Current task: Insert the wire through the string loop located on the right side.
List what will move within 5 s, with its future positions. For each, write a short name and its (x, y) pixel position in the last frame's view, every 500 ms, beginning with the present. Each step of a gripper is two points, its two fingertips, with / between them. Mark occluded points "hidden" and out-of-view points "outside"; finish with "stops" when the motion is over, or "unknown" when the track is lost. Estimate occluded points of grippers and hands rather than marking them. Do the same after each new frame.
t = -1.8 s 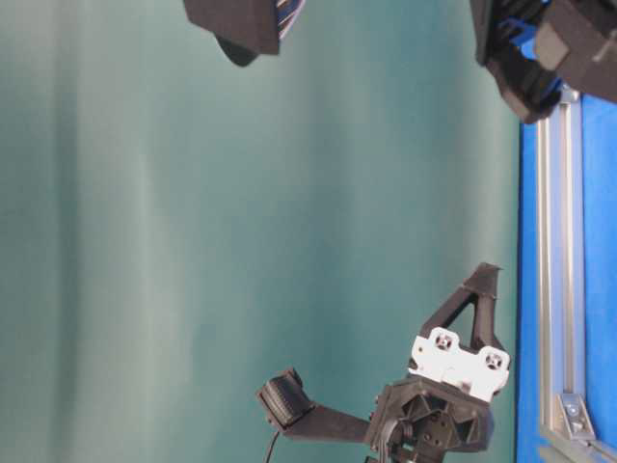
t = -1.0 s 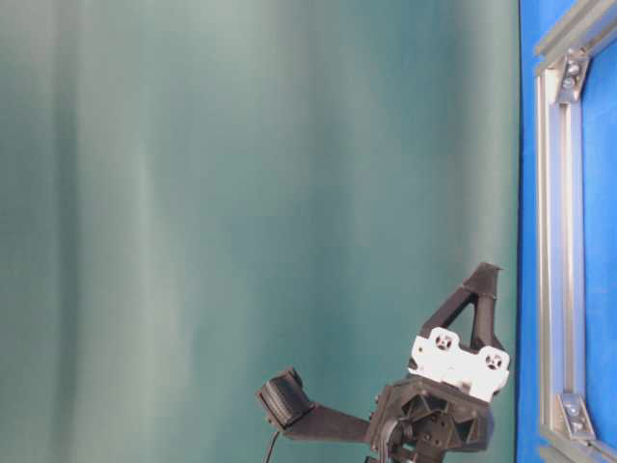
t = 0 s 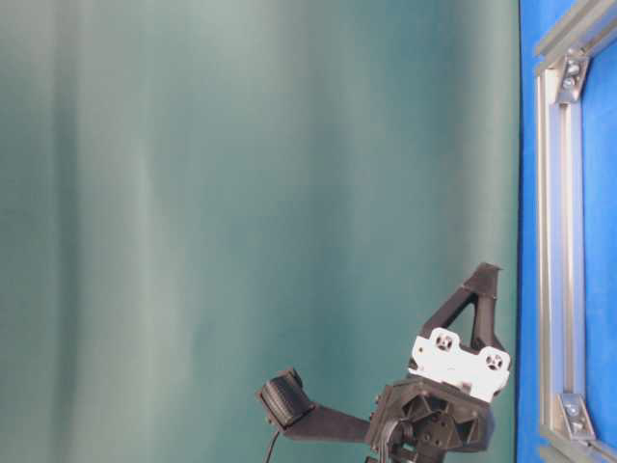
left gripper: (500, 268)/(491, 264) (501, 268)/(492, 264) (501, 268)/(492, 264) (501, 268)/(492, 264) (501, 268)/(492, 264) (501, 268)/(492, 264) (502, 268)/(492, 264) (502, 268)/(492, 264) (515, 265)/(504, 261) (589, 249)/(573, 242) (609, 222)/(601, 216)

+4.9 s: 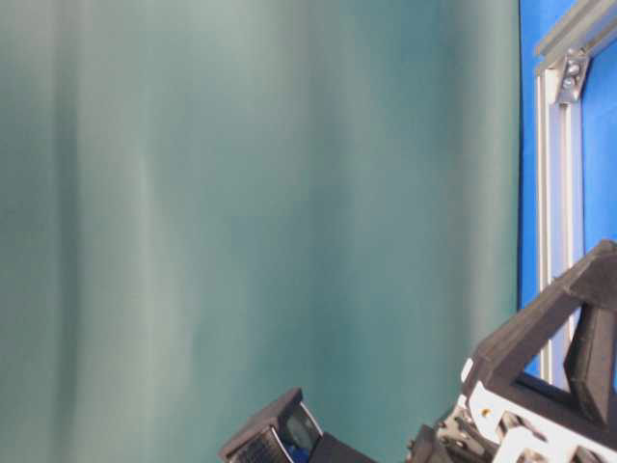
left gripper: (615, 248)/(608, 242) (580, 116)/(569, 111) outside outside outside outside outside outside outside outside outside

